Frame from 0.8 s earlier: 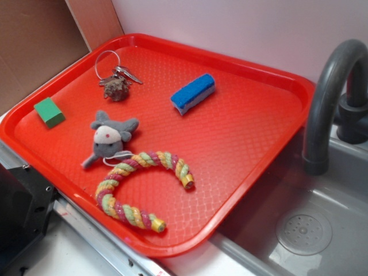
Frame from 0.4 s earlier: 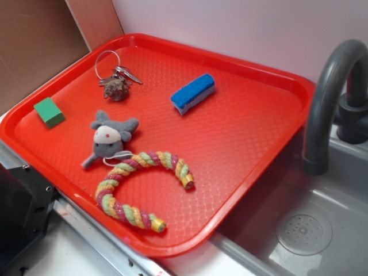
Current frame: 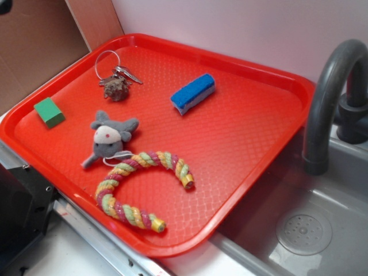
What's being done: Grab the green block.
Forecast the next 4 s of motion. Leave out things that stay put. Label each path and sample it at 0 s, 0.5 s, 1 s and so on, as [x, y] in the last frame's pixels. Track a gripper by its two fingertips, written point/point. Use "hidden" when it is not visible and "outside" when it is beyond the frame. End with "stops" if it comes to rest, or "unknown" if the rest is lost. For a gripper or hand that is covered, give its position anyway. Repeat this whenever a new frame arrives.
green block: [49, 113] [49, 113] [49, 113] [49, 113] [49, 113] [49, 100] [48, 80] [48, 60] [30, 19]
robot's right gripper: outside outside/[24, 29] [18, 88]/[48, 59] [31, 106]/[61, 80] [39, 123]/[70, 99] [47, 120]/[72, 101] [47, 116]/[70, 98] [46, 71]/[73, 58] [47, 17]/[77, 3]

